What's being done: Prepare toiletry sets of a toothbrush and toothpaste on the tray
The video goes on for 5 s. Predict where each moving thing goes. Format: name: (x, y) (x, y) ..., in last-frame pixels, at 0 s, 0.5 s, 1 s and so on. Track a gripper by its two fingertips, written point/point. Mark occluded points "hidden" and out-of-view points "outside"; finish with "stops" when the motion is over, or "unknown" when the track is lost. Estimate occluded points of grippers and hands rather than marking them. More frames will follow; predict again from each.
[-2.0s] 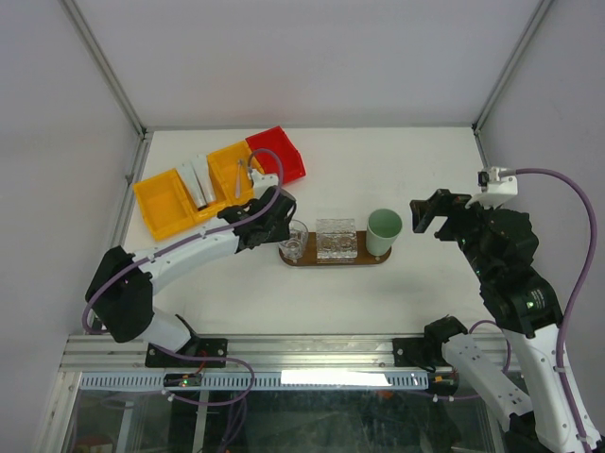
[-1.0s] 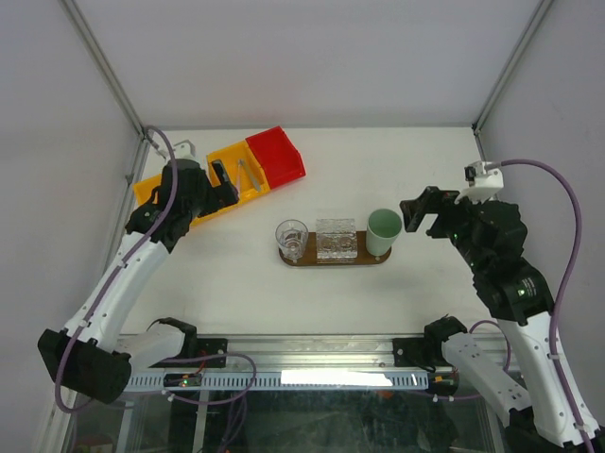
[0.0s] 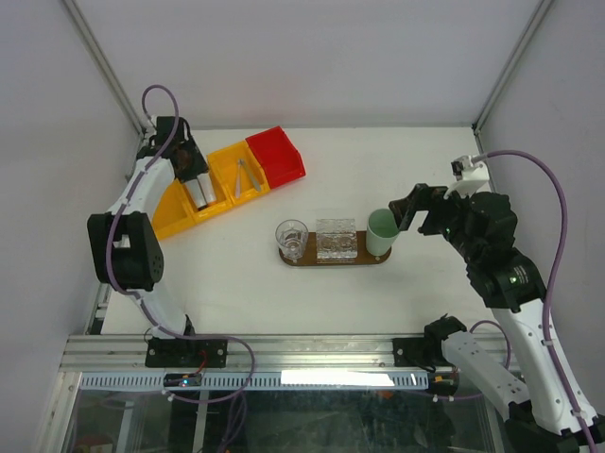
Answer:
white toothpaste tube with orange cap: (203, 178) (203, 178) (203, 178) (204, 178) (204, 178) (202, 178) (200, 178) (196, 163) (227, 156) (249, 171) (272, 187)
robot's left gripper: (196, 175)/(205, 171) (200, 176)/(207, 173) (198, 175)/(207, 173) (197, 177)/(211, 174) (199, 176)/(211, 174) (200, 176)/(208, 174) (194, 171)/(201, 169) (184, 158)/(191, 156) (225, 142)/(232, 142) (261, 172)/(267, 174) (274, 181)/(279, 185)
robot's right gripper: (391, 203)/(426, 201) (391, 202)/(425, 201) (390, 203)/(424, 201) (388, 204)/(422, 202) (388, 204)/(422, 203) (389, 205)/(422, 203) (389, 205)/(422, 203) (383, 205)/(416, 204) (362, 200)/(389, 199) (314, 175)/(335, 176) (282, 157)/(301, 159)

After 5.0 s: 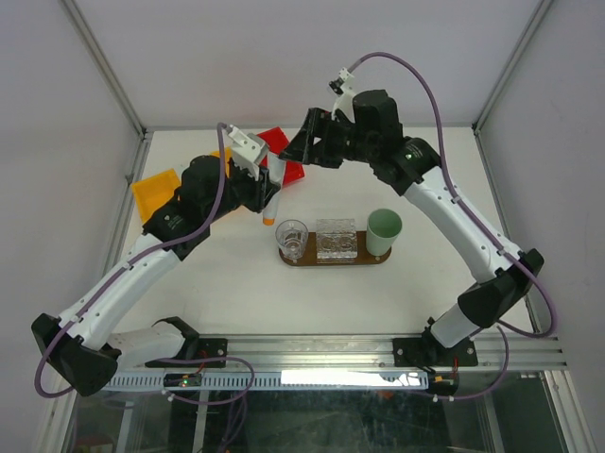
white toothpaste tube with orange cap: (273, 188) (274, 188) (278, 188) (298, 198) (317, 209) (329, 215) (329, 213) (327, 213) (326, 218) stops
robot's left gripper: (274, 181)/(280, 185) (275, 181)/(280, 185) (263, 173)/(292, 194) (218, 158)/(253, 172) (181, 152)/(219, 152) stops
robot's right gripper: (281, 155)/(300, 157) (271, 163)/(278, 163) (279, 164)/(279, 164) (320, 172)/(320, 172) (318, 195)/(318, 195) (325, 202)/(325, 202) (323, 200)/(323, 200) (322, 201)/(322, 201) (322, 205)/(322, 205) stops

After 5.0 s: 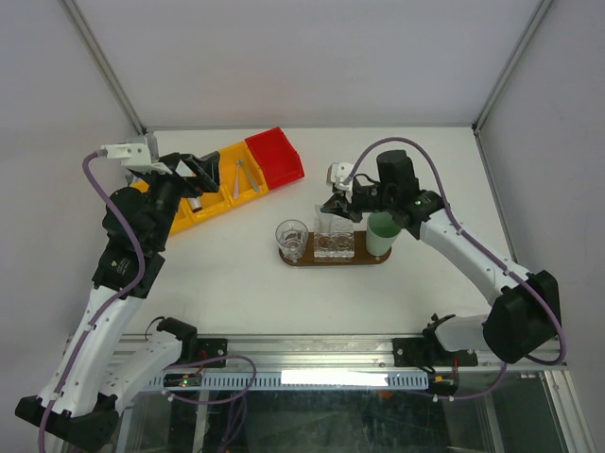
robot's left gripper: (178, 153)/(216, 151) (178, 153)/(215, 151) (178, 153)/(215, 151) (178, 153)/(215, 151) (178, 153)/(215, 151) (178, 153)/(215, 151) (177, 153)/(215, 151) (176, 153)/(213, 151) (177, 153)/(215, 151) (185, 174)/(218, 162) (186, 184)/(205, 177)
robot's right gripper: (321, 208)/(321, 208) (323, 210)/(323, 210) (323, 211)/(323, 211) (324, 211)/(324, 211) (323, 213)/(323, 213) (322, 214)/(322, 213) (322, 218)/(323, 209) (320, 221)/(325, 199) (327, 204)/(345, 174) (365, 191)/(397, 183) (395, 190)/(432, 184)

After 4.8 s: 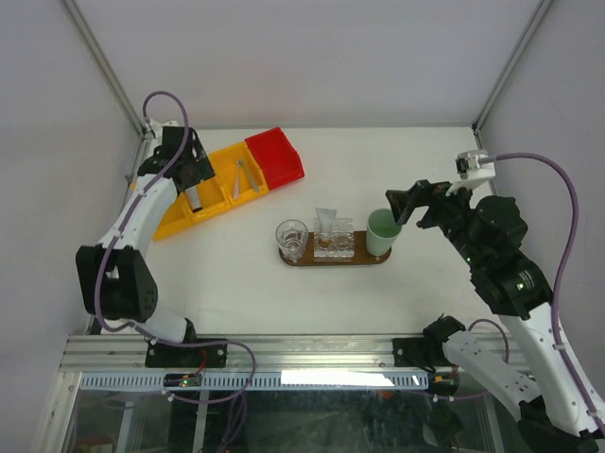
white toothpaste tube with black cap: (189, 189) (189, 189) (189, 189) (193, 186) (196, 185) (199, 186) (199, 186) (198, 183) (193, 170) (198, 153) (223, 166)
robot's left gripper: (181, 185)/(205, 174) (188, 183)/(204, 177) (184, 187)/(202, 181) (193, 182)/(209, 176) (185, 181)/(206, 176) (190, 184)/(206, 180) (197, 183)/(203, 182) (198, 180)/(202, 179) (187, 166)/(191, 165) (184, 156)/(187, 154) (221, 159)/(223, 158)
robot's right gripper: (389, 190)/(425, 184) (395, 195)/(432, 189) (394, 196)/(431, 189) (386, 196)/(422, 189) (378, 199)/(412, 191) (376, 199)/(409, 192) (373, 200)/(406, 193) (373, 200)/(405, 193) (372, 200)/(405, 193) (370, 200)/(403, 193) (357, 207)/(385, 199)

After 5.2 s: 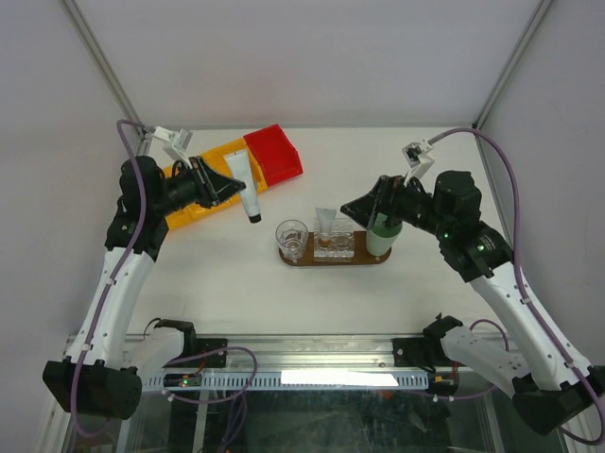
white toothpaste tube with black cap: (244, 185) (293, 225) (304, 240) (313, 253) (327, 252) (349, 246) (352, 230) (348, 212) stops
robot's left gripper: (243, 183)/(245, 183) (292, 221)/(293, 223) (310, 243)/(311, 245) (312, 248)/(312, 249) (304, 233)/(315, 251) (270, 168)/(298, 175) (214, 133)/(245, 128) (196, 139)/(229, 134) (192, 137)/(226, 132) stops
robot's right gripper: (342, 207)/(364, 201) (321, 214)/(333, 208) (320, 222)/(322, 218) (318, 225)/(318, 225) (331, 234)/(331, 234) (356, 231)/(356, 231) (356, 216)/(356, 216) (352, 199)/(352, 199) stops

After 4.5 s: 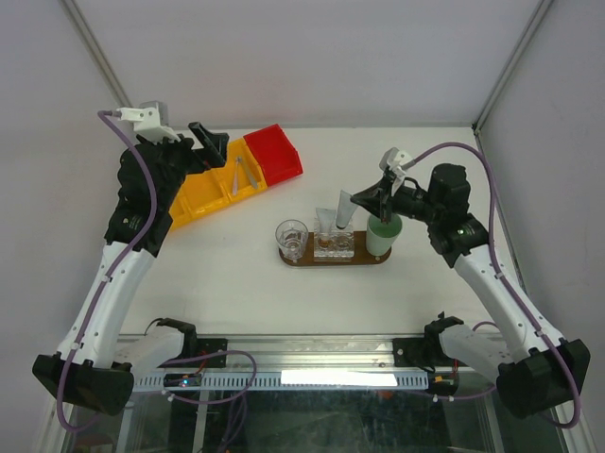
white toothpaste tube with black cap: (346, 210) (345, 212) (345, 214) (344, 218) (344, 221) (343, 224) stops
robot's left gripper: (192, 138)/(225, 133) (191, 138)/(224, 133) (191, 138)/(224, 133) (188, 137)/(221, 132) (186, 138)/(219, 133) (182, 136)/(215, 131) (182, 136)/(215, 131) (183, 137)/(216, 133) (190, 143)/(223, 138) (222, 169)/(244, 162) (233, 155)/(241, 154)
robot's right gripper: (352, 197)/(352, 197) (351, 197)/(351, 197) (350, 199)/(350, 199) (348, 204)/(348, 204) (347, 206)/(347, 206) (346, 211)/(346, 211) (345, 214)/(345, 213) (343, 220)/(349, 203) (355, 195)/(375, 175) (374, 183)/(403, 178) (383, 192)/(414, 188)

